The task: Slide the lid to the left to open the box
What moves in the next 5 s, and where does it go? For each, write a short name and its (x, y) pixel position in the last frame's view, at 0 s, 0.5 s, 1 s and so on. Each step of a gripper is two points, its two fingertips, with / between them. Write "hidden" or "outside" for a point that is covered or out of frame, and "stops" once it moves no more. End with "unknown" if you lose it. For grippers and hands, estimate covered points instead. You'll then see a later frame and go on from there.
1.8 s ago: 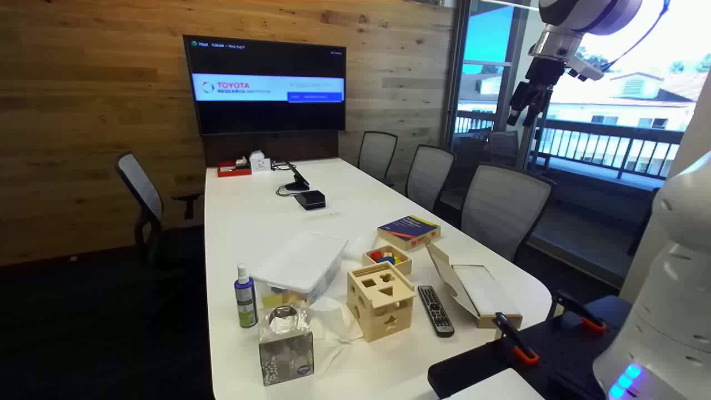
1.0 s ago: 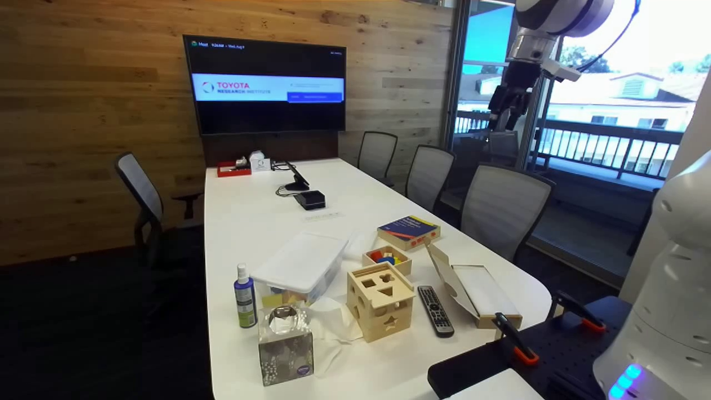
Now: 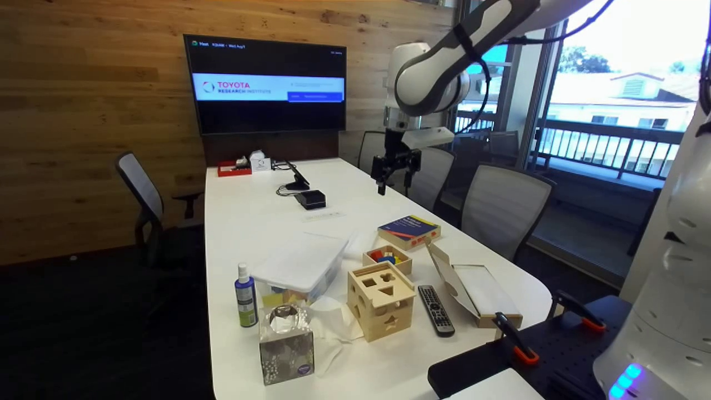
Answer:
gripper: (405, 187)/(382, 194) (392, 220)/(367, 227) (387, 241)/(362, 248) (383, 255)/(358, 261) (382, 264)/(356, 268) (384, 268)/(358, 272) stops

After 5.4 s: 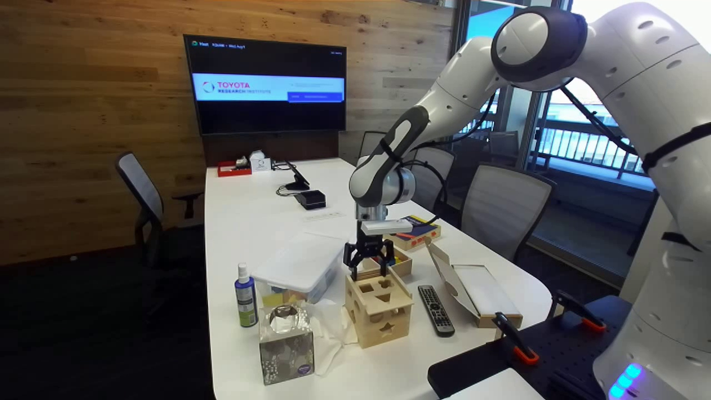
wooden shape sorter box: (378, 309) (378, 312) (377, 314) (375, 317) (371, 324) (366, 331) stops
wooden lid with shape cutouts: (380, 292) (380, 296) (379, 299) (377, 303) (373, 311) (369, 319) stops
gripper: (382, 275)/(355, 279) (383, 279)/(356, 282) (383, 282)/(356, 285) (379, 284)/(353, 286) (372, 290)/(345, 292) (373, 297)/(345, 299) (379, 300)/(351, 303) (380, 299)/(355, 302) (378, 294)/(354, 298) (376, 296)/(354, 300) (373, 303)/(350, 308)

